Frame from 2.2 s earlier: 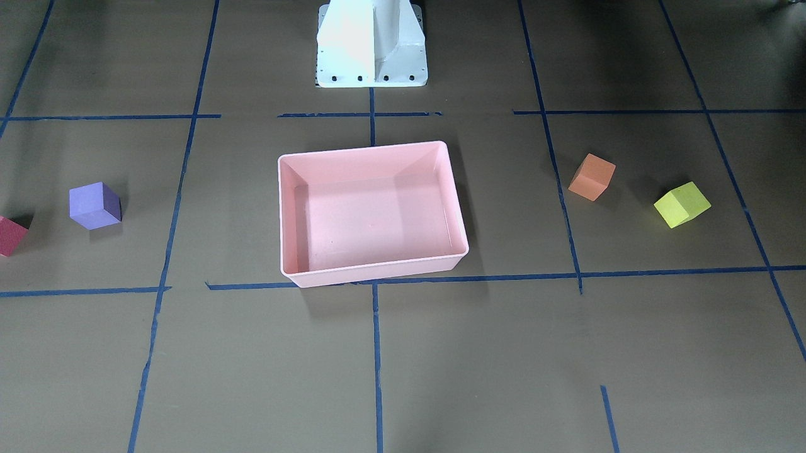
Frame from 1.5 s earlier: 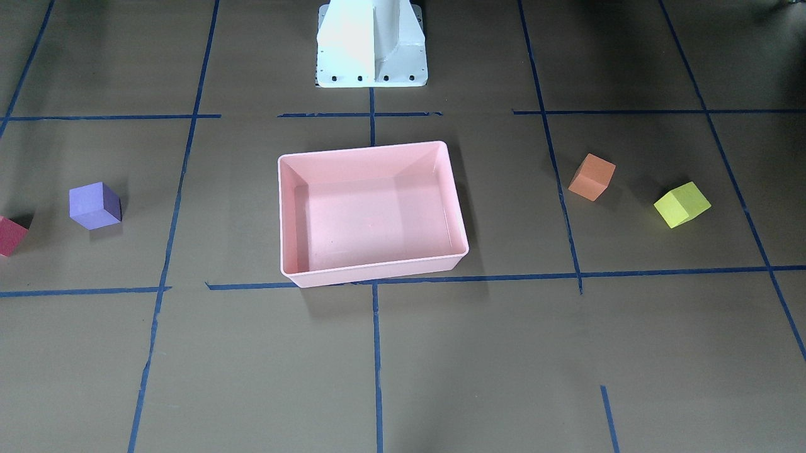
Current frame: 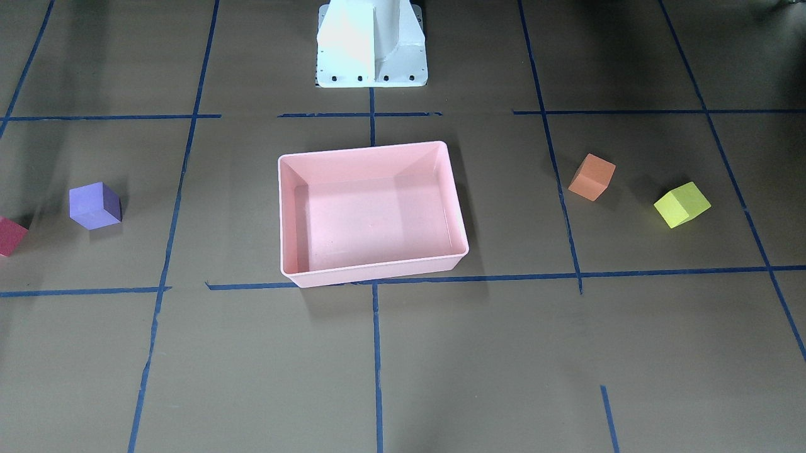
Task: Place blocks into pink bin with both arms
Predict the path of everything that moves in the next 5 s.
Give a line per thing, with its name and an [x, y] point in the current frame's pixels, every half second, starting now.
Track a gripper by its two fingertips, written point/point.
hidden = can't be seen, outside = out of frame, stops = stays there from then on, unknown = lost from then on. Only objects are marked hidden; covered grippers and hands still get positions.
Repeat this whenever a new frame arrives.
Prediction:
red block: [6, 235] [6, 235] [6, 235] [6, 235] [117, 215] [228, 194] [310, 187] [332, 207] [355, 228] stops
robot's left gripper: outside outside outside outside outside outside [783, 188]/[741, 175] [733, 188]/[695, 188] [720, 197]/[683, 203] [713, 200]/[676, 207] [694, 210]/[671, 214]
robot's right gripper: outside [4, 233]/outside [8, 232]/outside [8, 233]/outside [74, 207]/[42, 208] [249, 179]/[220, 180] [332, 174]/[304, 174] [360, 185]/[317, 185] [350, 191]/[307, 190] [302, 198]/[258, 195] [228, 217]/[187, 208]

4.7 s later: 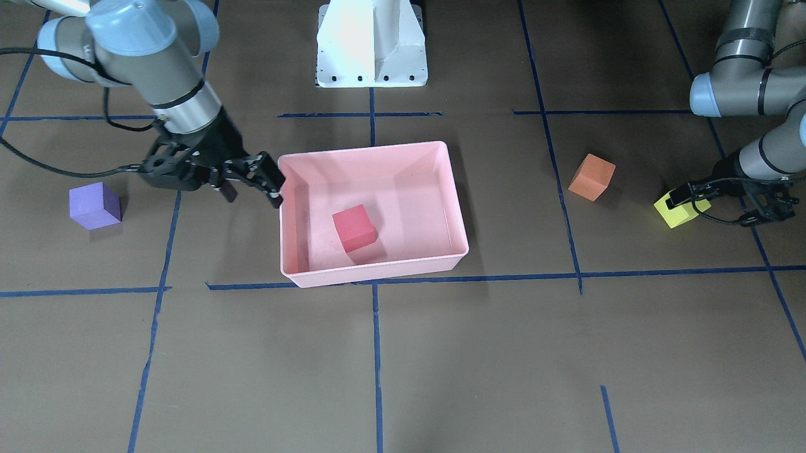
purple block: [96, 205] [96, 205] [96, 205] [96, 205] [96, 205] [96, 205] [96, 205] [96, 205] [121, 205] [167, 200] [253, 183]
yellow block: [681, 204] [665, 214] [637, 223] [543, 209] [427, 184] [406, 203] [392, 215] stops
robot's left gripper: [708, 202]/[675, 208] [684, 216]/[664, 218] [636, 223]/[615, 224] [520, 196]/[497, 195] [444, 182]/[419, 179] [440, 178]/[396, 172] [441, 178]/[397, 171] [457, 175]/[413, 167] [526, 164]/[485, 159] [589, 166]/[548, 161] [609, 165]/[567, 162]
robot's right gripper: [279, 205]/[237, 200] [197, 221]/[155, 212] [117, 218]/[70, 213] [80, 196]/[28, 198] [90, 186]/[40, 194] [106, 189]/[58, 198] [111, 196]/[63, 205] [106, 202]/[70, 208] [121, 196]/[88, 204] [192, 193]/[157, 200] [296, 171]/[263, 174]

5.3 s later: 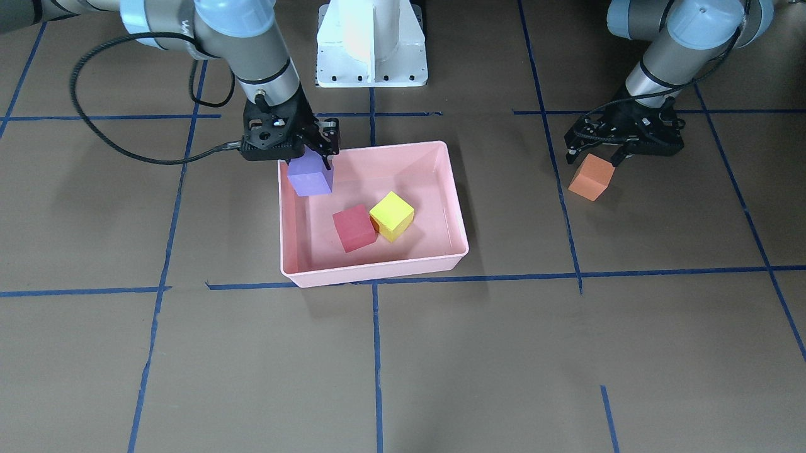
purple block: [310, 172] [325, 195] [332, 200] stops
orange block: [592, 177] [592, 177] [592, 177] [582, 177] [552, 175] [521, 173] [478, 170] [430, 171] [425, 177] [419, 184] [419, 184]
robot's left gripper: [616, 166]/[574, 163] [633, 177]/[590, 165] [629, 185]/[587, 169] [616, 183]/[576, 166] [611, 185]/[574, 169] [579, 182]/[556, 172] [489, 171]/[465, 162] [436, 171]/[410, 162] [448, 170]/[402, 154] [517, 184]/[471, 170] [663, 193]/[614, 177]
robot's right gripper: [329, 167]/[297, 169] [342, 173]/[296, 174] [336, 179]/[289, 180] [324, 185]/[275, 185] [232, 194]/[181, 193] [150, 186]/[100, 185] [116, 180]/[66, 179] [115, 181]/[65, 180] [114, 183]/[64, 181] [74, 187]/[23, 184] outside

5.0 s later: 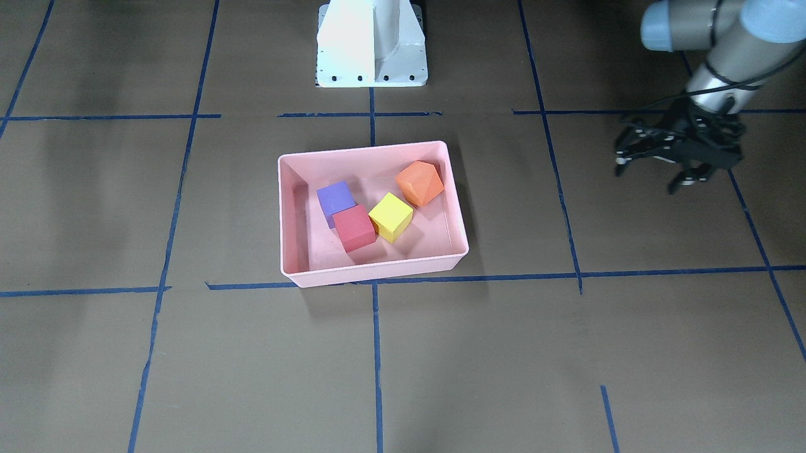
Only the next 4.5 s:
robot's left gripper: [663, 193]/[614, 177] outside/[751, 181] outside outside outside outside outside outside outside outside

